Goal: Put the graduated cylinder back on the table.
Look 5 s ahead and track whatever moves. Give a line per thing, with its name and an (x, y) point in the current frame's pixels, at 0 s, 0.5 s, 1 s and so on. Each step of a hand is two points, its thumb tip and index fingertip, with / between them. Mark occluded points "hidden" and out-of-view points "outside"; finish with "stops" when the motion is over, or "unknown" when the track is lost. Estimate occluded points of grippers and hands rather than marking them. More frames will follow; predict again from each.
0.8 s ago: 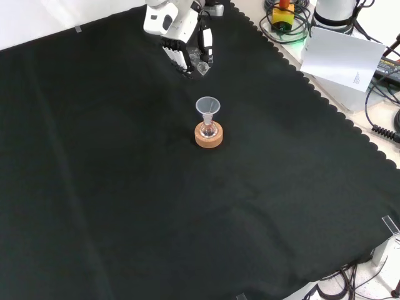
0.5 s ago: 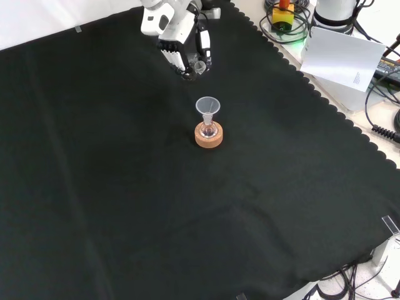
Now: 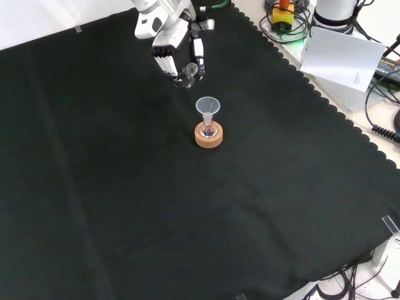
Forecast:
clear glass graduated cylinder: (188, 74) (179, 82) (173, 92) (167, 101) (163, 108) (160, 109) (159, 109) (159, 107) (160, 107) (157, 106) (155, 107)
white and black robot hand: (199, 77)/(181, 83) (190, 86)/(173, 92) (184, 97)/(167, 103) (178, 107)/(161, 113) (173, 114)/(157, 118) (170, 115)/(155, 119) (170, 115)/(154, 119) (170, 112)/(153, 117) (171, 112)/(154, 117) (168, 112)/(151, 117) (167, 110)/(148, 116)

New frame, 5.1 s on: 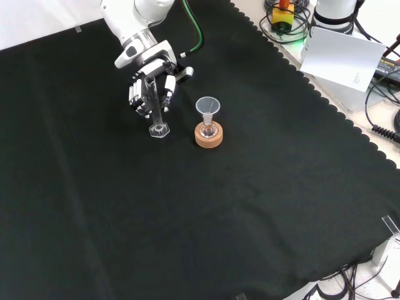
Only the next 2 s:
white and black robot hand: (166, 110)/(148, 116) (168, 106)/(142, 114) (169, 91)/(133, 98) (177, 63)/(133, 65) (188, 33)/(140, 29)

